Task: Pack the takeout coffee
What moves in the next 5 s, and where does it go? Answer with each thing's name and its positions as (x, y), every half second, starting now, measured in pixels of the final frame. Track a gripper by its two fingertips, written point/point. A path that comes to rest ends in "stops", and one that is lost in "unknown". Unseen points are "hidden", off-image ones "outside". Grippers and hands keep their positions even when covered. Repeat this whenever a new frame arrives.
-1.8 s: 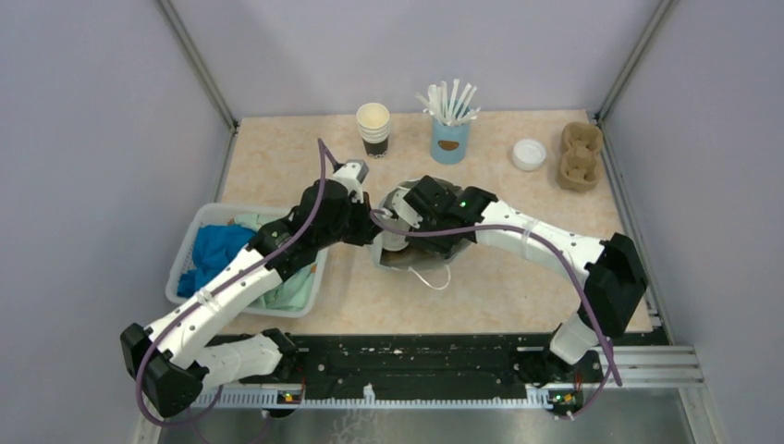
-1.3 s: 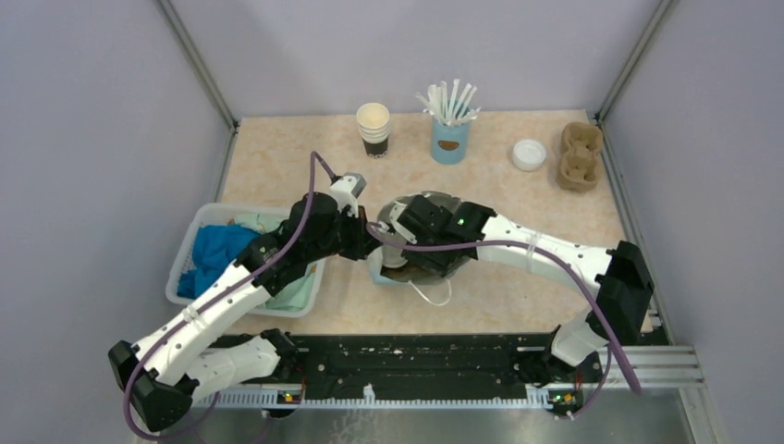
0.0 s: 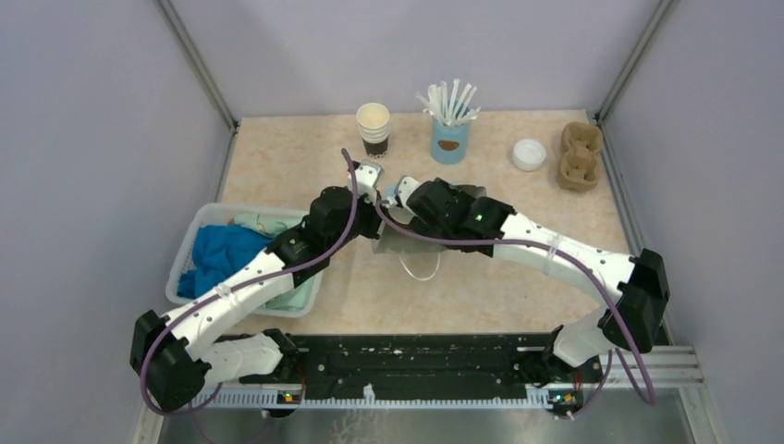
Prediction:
white-lidded coffee cup: hidden hidden hidden (402, 212) (403, 214) (402, 215) (402, 215) (402, 213) (400, 216) (399, 221) (399, 233)
brown cardboard cup carrier: (424, 221) (424, 219) (424, 218) (424, 220) (424, 221) (424, 222) (424, 222) (424, 221) (422, 222) (421, 227) (421, 239)
robot's left gripper: (387, 210)/(387, 210) (391, 212)/(391, 212) (391, 213)/(391, 213) (386, 208)/(386, 208) (385, 210)/(385, 210) (386, 210)/(386, 210) (386, 210)/(386, 210) (386, 211)/(386, 211) (387, 211)/(387, 211) (390, 217)/(390, 217) (393, 228)/(393, 228)
robot's right gripper: (447, 224)/(462, 200) (444, 219)/(458, 197) (439, 213)/(453, 191) (438, 226)/(450, 203) (445, 222)/(453, 197) (445, 219)/(450, 194) (448, 218)/(454, 193) (442, 214)/(448, 190) (439, 213)/(445, 189) (440, 222)/(446, 197) (441, 237)/(447, 212)

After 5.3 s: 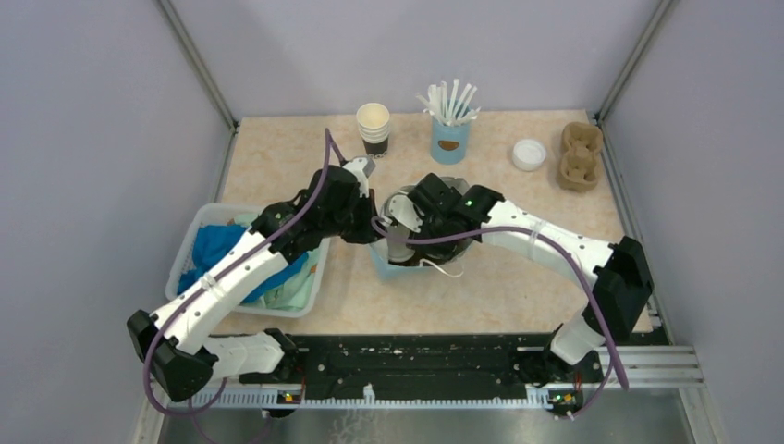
light blue paper bag: (419, 229) (410, 235) (407, 234) (407, 234) (413, 232) (431, 228) (448, 228) (455, 229) (460, 232) (458, 234) (452, 237)
white-lidded coffee cup: (399, 244) (387, 243) (385, 243) (385, 242) (385, 242) hidden hidden (435, 231) stops
brown cardboard cup carrier: (420, 249) hidden hidden hidden hidden hidden (450, 243) (455, 237) (458, 238) (455, 240) (453, 243)
robot's left gripper: (387, 233)/(387, 233) (348, 222)/(371, 223) (327, 200)/(358, 204) (327, 199)/(358, 203) (327, 203)/(358, 206) (334, 213)/(363, 215) (352, 216)/(381, 216) (374, 216)/(400, 216) (406, 216)/(411, 217) (414, 199)/(414, 199) (411, 197)/(412, 197)
robot's right gripper: (439, 249)/(445, 224) (428, 252)/(433, 228) (425, 252)/(431, 229) (419, 254)/(430, 225) (415, 252)/(433, 219) (415, 235)/(441, 203) (415, 245)/(442, 217) (407, 215)/(440, 192) (412, 217)/(446, 199) (412, 240)/(442, 226) (411, 230)/(442, 218)

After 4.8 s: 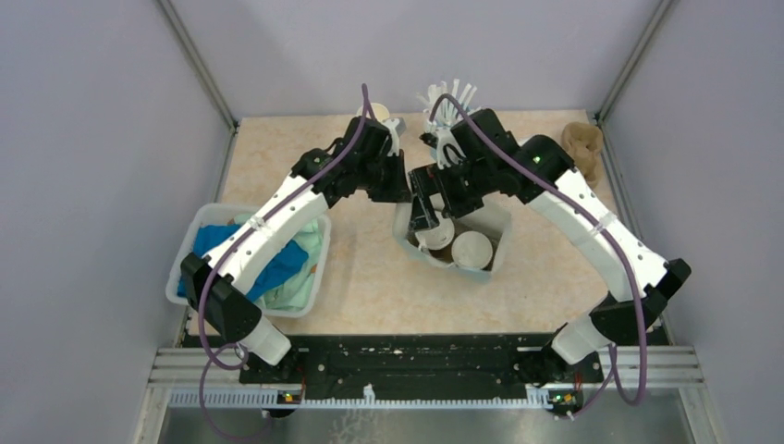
white wrapped straw: (435, 114) (435, 114) (435, 114) (435, 114) (435, 114) (435, 114) (435, 114) hidden (445, 104) (458, 125) (443, 196)
robot's left gripper: (411, 199)/(411, 199) (413, 197)/(413, 197) (411, 195)/(411, 195) (410, 196)/(412, 196) (403, 195)/(417, 196) (387, 180)/(413, 181) (363, 168)/(394, 170) (355, 170)/(387, 172) (350, 177)/(380, 181) (349, 198)/(377, 203) (352, 204)/(379, 208)
robot's right gripper: (411, 228)/(442, 215) (416, 248)/(444, 243) (420, 243)/(445, 246) (427, 226)/(454, 232) (448, 210)/(481, 213) (454, 104)/(479, 107) (418, 108)/(438, 98) (418, 92)/(420, 91) (435, 46)/(436, 45) (454, 100)/(455, 99) (432, 167)/(433, 166)

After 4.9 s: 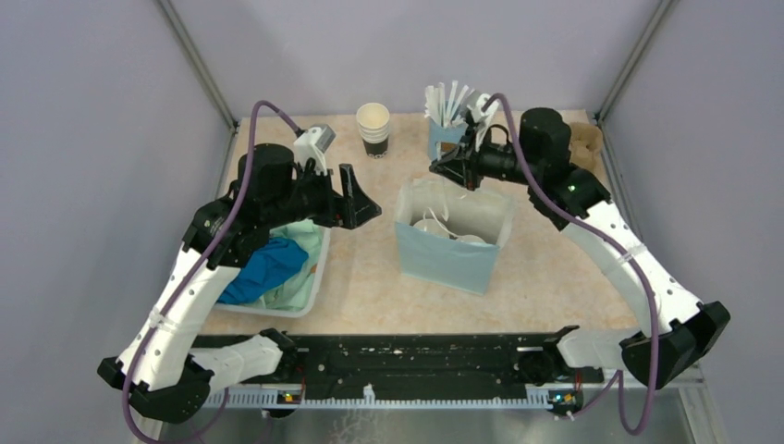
robot's left gripper: (352, 204)/(379, 208) (357, 202)/(384, 205) (362, 202)/(389, 203) (362, 201)/(389, 201) (357, 198)/(385, 195) stops
robot's right gripper: (430, 164)/(431, 163) (437, 180)/(438, 179) (443, 159)/(465, 140) (457, 113)/(483, 111) (442, 105)/(455, 102) (442, 111)/(450, 108) (438, 118)/(447, 114) (432, 118)/(446, 111) (437, 116)/(444, 112) stops

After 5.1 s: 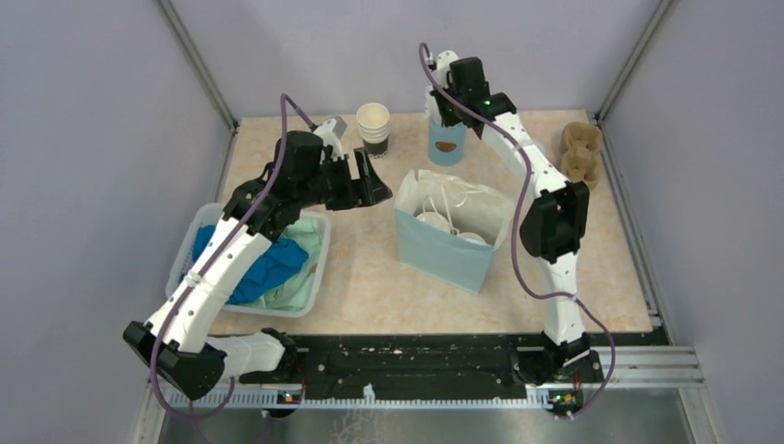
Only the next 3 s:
white wrapped straw: hidden (448, 91) (453, 136) (457, 181) (455, 206) (457, 229) (459, 232)
robot's left gripper: (362, 196)/(390, 192) (363, 197)/(390, 193) (358, 202)/(384, 202) (357, 209)/(381, 212) (356, 212)/(380, 215) stops
robot's right gripper: (442, 114)/(442, 114) (447, 71)/(447, 71) (495, 57)/(495, 57) (483, 156)/(484, 156) (478, 185)/(478, 185) (453, 213)/(453, 213) (433, 208)/(452, 200)

